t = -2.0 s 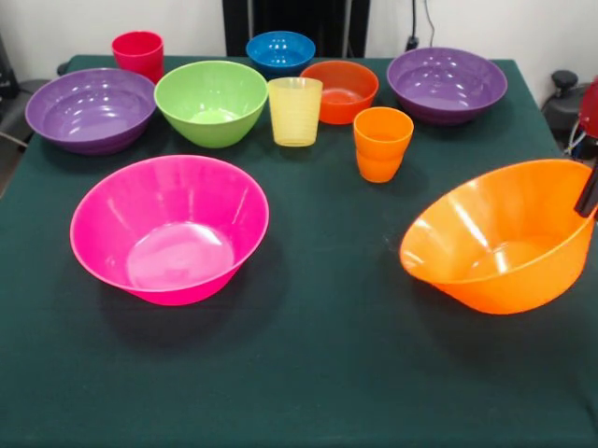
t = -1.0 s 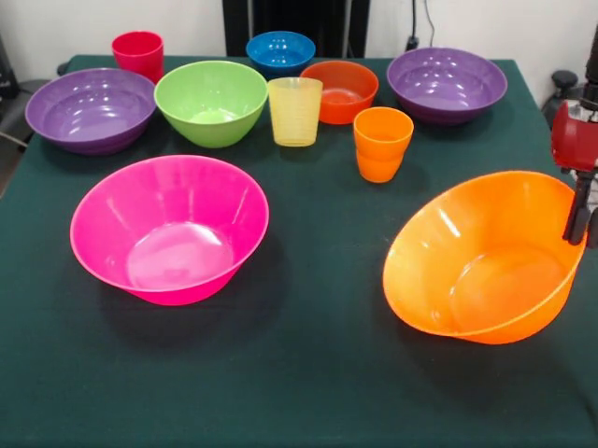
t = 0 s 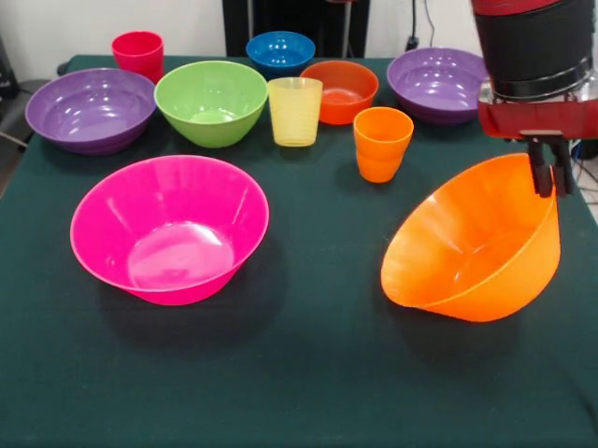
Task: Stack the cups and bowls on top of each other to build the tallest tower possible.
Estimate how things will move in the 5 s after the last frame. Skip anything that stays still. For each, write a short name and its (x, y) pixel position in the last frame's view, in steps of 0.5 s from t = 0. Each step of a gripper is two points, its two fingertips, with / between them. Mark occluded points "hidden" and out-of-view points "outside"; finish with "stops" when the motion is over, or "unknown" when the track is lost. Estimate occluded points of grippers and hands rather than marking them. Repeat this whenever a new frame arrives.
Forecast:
large orange bowl: (477, 243) (511, 183) (509, 104) (495, 92) (494, 72) (540, 24) (555, 50) (527, 88) (507, 94) (548, 123) (591, 174)
gripper: (562, 196)/(562, 196) (576, 143)/(576, 143) (572, 52)/(572, 52) (537, 40)/(537, 40) outside outside outside outside (547, 7)/(547, 7) outside outside

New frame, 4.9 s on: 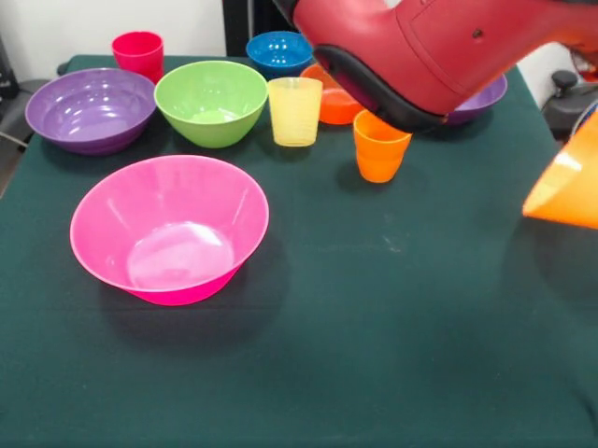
large orange bowl: (592, 168) (583, 198) (586, 183) (590, 149) (587, 136) (581, 147) (564, 155) (561, 141) (568, 104) (571, 49) (573, 13)
large pink bowl: (169, 229) (169, 229) (169, 229) (169, 229) (169, 229) (169, 229) (169, 229) (193, 227) (184, 247) (147, 272) (128, 281)
yellow cup: (294, 111) (294, 111) (294, 111) (294, 111) (294, 111) (294, 111) (294, 111) (294, 111) (294, 111) (301, 109) (311, 105)
small red-orange bowl: (339, 91) (339, 91) (339, 91) (339, 91) (339, 91) (339, 91) (339, 91) (339, 91) (339, 91) (345, 88) (350, 81)
gripper: outside outside outside outside (594, 65)/(594, 65) (575, 97)/(575, 97) (544, 116)/(544, 116) (532, 87)/(532, 87) (546, 55)/(546, 55) outside outside

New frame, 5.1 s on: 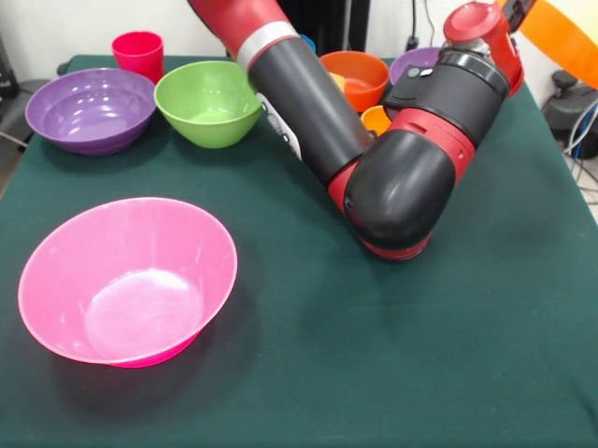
large orange bowl: (574, 9) (579, 7) (587, 34) (593, 100) (585, 130) (575, 138) (573, 152) (557, 167) (533, 189) (507, 205) (504, 206)
large pink bowl: (128, 281) (128, 281) (128, 281) (128, 281) (128, 281) (128, 281) (128, 281) (120, 281) (94, 283) (67, 285) (60, 287)
yellow cup: (313, 105) (323, 104) hidden hidden (280, 92) stops
orange cup: (388, 142) (397, 141) (401, 143) (397, 145) stops
gripper: outside outside outside (594, 44)/(594, 44) (560, 87)/(560, 87) (531, 112)/(531, 112) (530, 140)/(530, 140) (520, 168)/(520, 168) (485, 210)/(485, 210) (458, 226)/(437, 236) (457, 226)/(432, 237)

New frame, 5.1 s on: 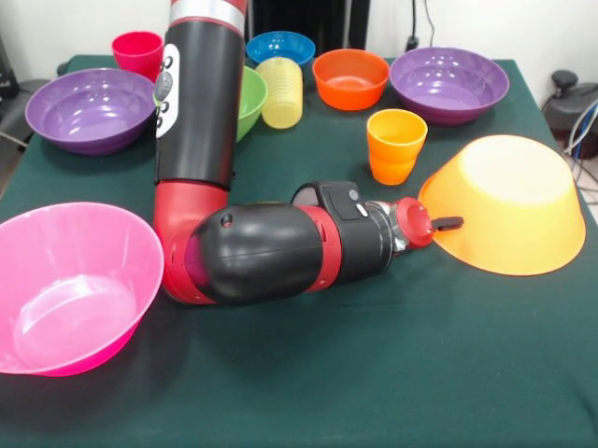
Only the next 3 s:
gripper: (457, 226)/(432, 237) (458, 227)/(433, 238) (458, 226)/(433, 237) (466, 227)/(439, 239) (489, 207)/(457, 222) (515, 139)/(473, 157) outside/(544, 74)

